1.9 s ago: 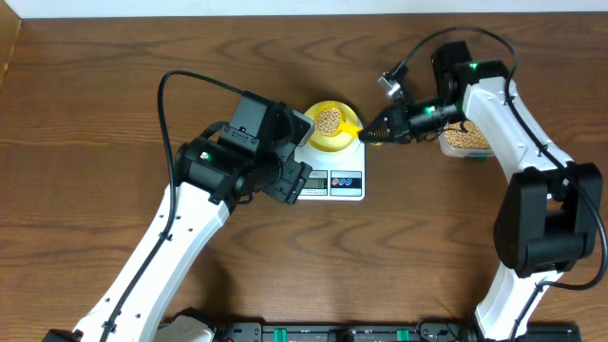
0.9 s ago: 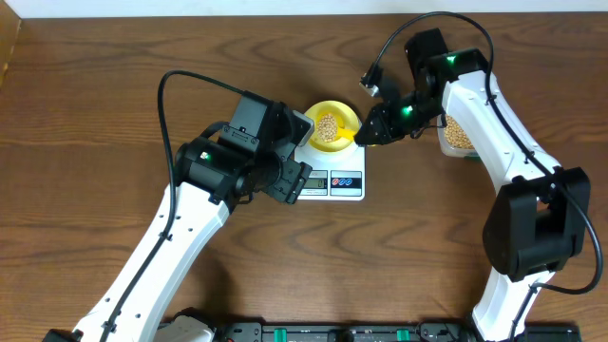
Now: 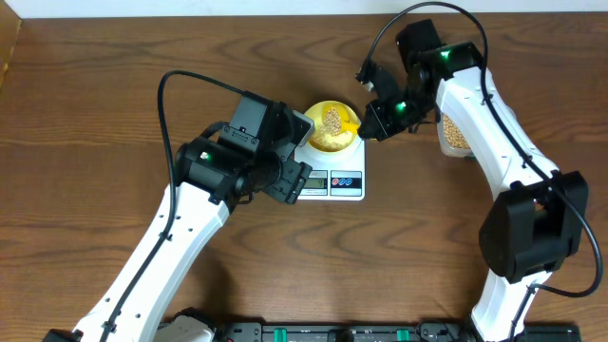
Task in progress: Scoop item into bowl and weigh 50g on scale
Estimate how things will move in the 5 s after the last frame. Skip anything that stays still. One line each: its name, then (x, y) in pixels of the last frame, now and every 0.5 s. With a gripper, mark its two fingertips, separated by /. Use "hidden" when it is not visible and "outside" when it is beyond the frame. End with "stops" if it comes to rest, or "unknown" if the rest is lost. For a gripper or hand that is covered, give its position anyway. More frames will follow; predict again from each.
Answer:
yellow measuring scoop: (346, 124) (349, 120) (343, 123) (345, 116) (342, 119) (343, 115) (343, 112) (342, 108) (342, 106) hidden hidden
robot's right gripper: (362, 133)/(362, 133) (364, 129)/(364, 129) (358, 133)/(358, 133) (359, 127)/(359, 127) (359, 131)/(359, 131) (360, 127)/(360, 127) (359, 123)/(359, 123) (359, 125)/(359, 125) (378, 107)/(378, 107) (484, 109)/(484, 109) (492, 131)/(492, 131)

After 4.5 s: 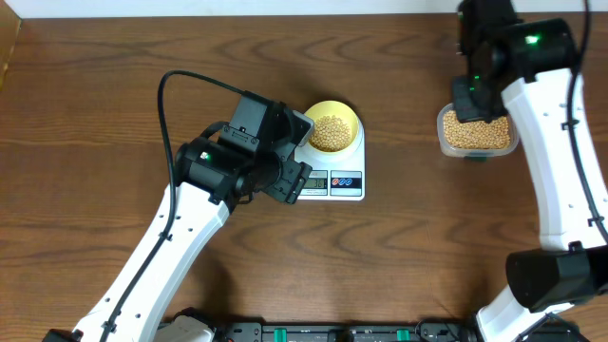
yellow measuring scoop: hidden hidden hidden hidden hidden (472, 136) (475, 137) (481, 138) (487, 137) (481, 129) (458, 114)
robot's right gripper: (484, 109)/(484, 109) (492, 131)/(492, 131) (486, 143)/(486, 143) (473, 149)/(473, 149) (471, 147)/(471, 147) (461, 149)/(461, 149) (470, 149)/(470, 149) (480, 149)/(480, 149) (489, 148)/(489, 148) (497, 143)/(497, 143) (491, 130)/(491, 130)

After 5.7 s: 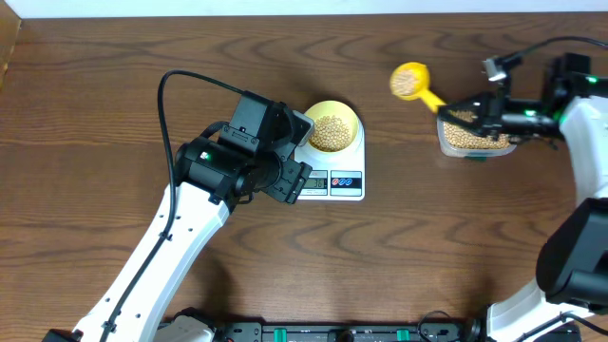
yellow measuring scoop: (427, 93) (400, 102) (374, 111) (351, 123) (352, 120) (354, 117) (353, 118) stops
robot's right gripper: (437, 112)/(437, 112) (382, 112)/(382, 112) (365, 125)/(365, 125) (366, 137)/(366, 137) (367, 126)/(367, 126) (363, 131)/(363, 131) stops

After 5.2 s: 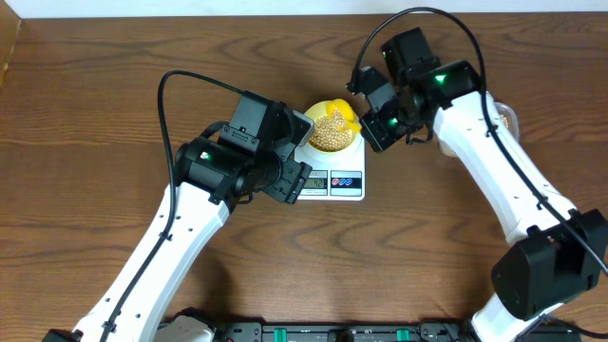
yellow measuring scoop: (351, 122) (346, 124) (346, 124) (346, 124) (346, 124) (344, 126) (346, 124) (353, 118) (377, 109) (427, 97) (487, 109)
robot's right gripper: (364, 135)/(364, 135) (359, 138)/(359, 138) (360, 138)/(360, 138) (360, 138)/(360, 138) (360, 138)/(360, 138) (358, 138)/(358, 138) (360, 137)/(360, 137) (359, 137)/(359, 137) (383, 115)/(383, 115) (441, 111)/(441, 111) (501, 124)/(501, 124)

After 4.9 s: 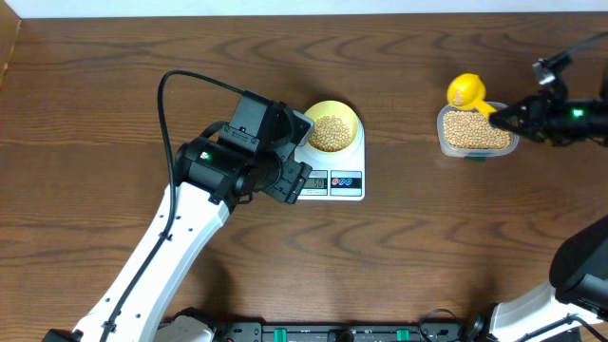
yellow measuring scoop: (483, 105) (504, 124) (502, 126) hidden hidden hidden hidden (467, 136) (464, 137) (460, 196) (460, 206)
robot's right gripper: (493, 120)/(493, 120) (522, 141)/(522, 141) (506, 137)/(506, 137) (490, 136)/(490, 136) (493, 137)/(493, 137) (470, 139)/(470, 139) (473, 142)/(473, 142) (456, 148)/(497, 147) (458, 140)/(510, 136) (489, 138)/(547, 139) (482, 152)/(537, 154)

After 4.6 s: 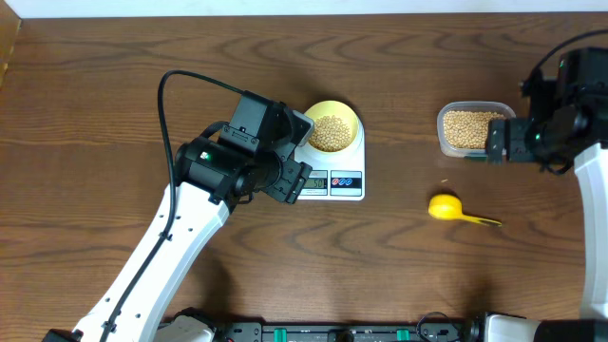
robot's right gripper: (487, 147)/(544, 148) (482, 152)/(537, 154) (480, 152)/(534, 154) (480, 153)/(534, 154) (479, 153)/(534, 157) (479, 155)/(534, 158) (479, 155)/(534, 158) (479, 154)/(534, 157) (479, 155)/(534, 158) (486, 161)/(540, 178) (500, 167)/(546, 203)

